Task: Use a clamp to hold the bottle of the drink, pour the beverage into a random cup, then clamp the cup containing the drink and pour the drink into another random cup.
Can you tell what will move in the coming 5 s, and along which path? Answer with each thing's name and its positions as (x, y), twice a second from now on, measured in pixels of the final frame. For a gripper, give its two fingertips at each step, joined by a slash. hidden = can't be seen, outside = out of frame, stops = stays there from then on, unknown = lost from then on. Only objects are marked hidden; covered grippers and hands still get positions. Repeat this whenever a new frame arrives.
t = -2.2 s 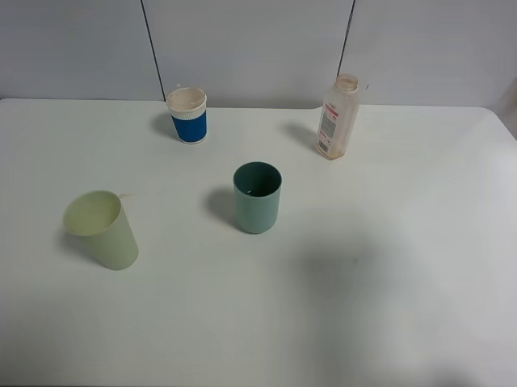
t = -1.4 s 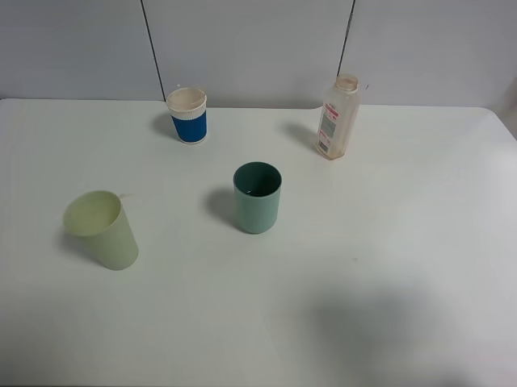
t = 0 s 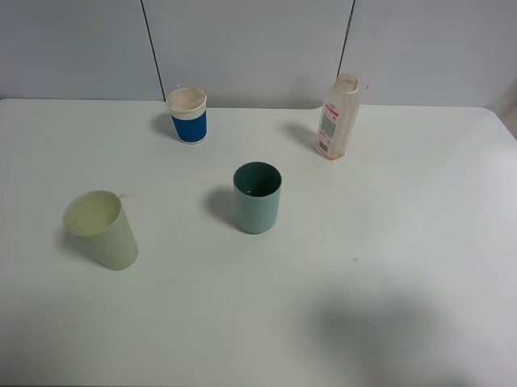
left gripper: outside outside outside outside outside outside outside outside (8, 118)/(0, 87) (87, 136)/(27, 104) (165, 154)/(100, 118)

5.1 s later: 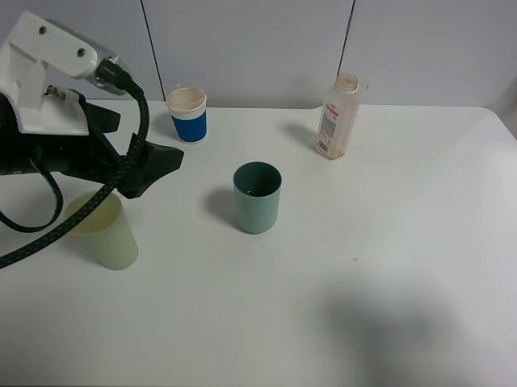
left gripper: (183, 158)/(120, 121) (217, 164)/(156, 124) (238, 190)/(176, 153) (260, 213)/(195, 181) (282, 230)/(212, 206) (273, 229)/(192, 206) (267, 239)/(172, 223) (270, 237)/(164, 226) (274, 224)/(169, 218) (267, 205)/(165, 203) (273, 226)/(173, 213)

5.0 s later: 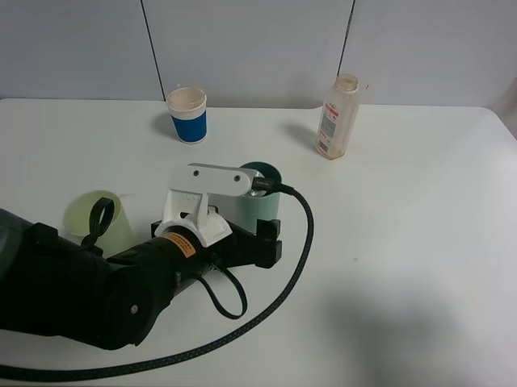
teal cup: (258, 198) (258, 198) (258, 198) (258, 198) (258, 198) (258, 198) (258, 198) (259, 198) (262, 198) (264, 184) (265, 163)
left gripper: (275, 225)/(174, 212) (260, 238)/(162, 219) (251, 242)/(159, 216) (255, 237)/(167, 206) (273, 229)/(189, 199) (282, 224)/(200, 195) (287, 218)/(207, 190) (294, 212)/(215, 185) (293, 209)/(231, 189) (290, 199)/(239, 181) (292, 181)/(240, 161)

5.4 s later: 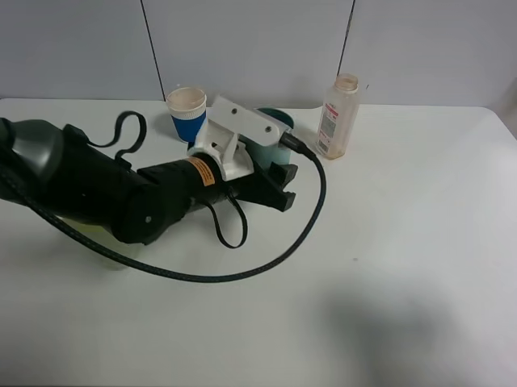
teal cup: (267, 145) (211, 121) (155, 96) (126, 80) (130, 77) (125, 73) (123, 70) (131, 70) (141, 69) (146, 72) (147, 77)
left gripper: (294, 168)/(241, 145) (239, 142)/(190, 121) (184, 117)/(139, 97) (153, 100)/(111, 82) (155, 96)/(116, 79) (145, 94)/(111, 74) (140, 92)/(108, 70) (147, 92)/(116, 69) (155, 90)/(126, 66) (158, 94)/(132, 68) (154, 99)/(136, 69)

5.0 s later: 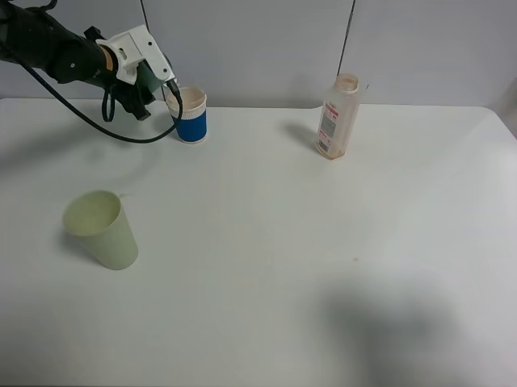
teal cup: (147, 77) (144, 72) (145, 72) (152, 75) (155, 78) (154, 78) (154, 69) stops
left gripper: (154, 99)/(136, 69) (150, 95)/(133, 65) (149, 95)/(134, 64) (154, 99)/(142, 66) (157, 101)/(147, 68) (155, 101)/(146, 67) (154, 92)/(147, 58) (157, 91)/(151, 57) stops

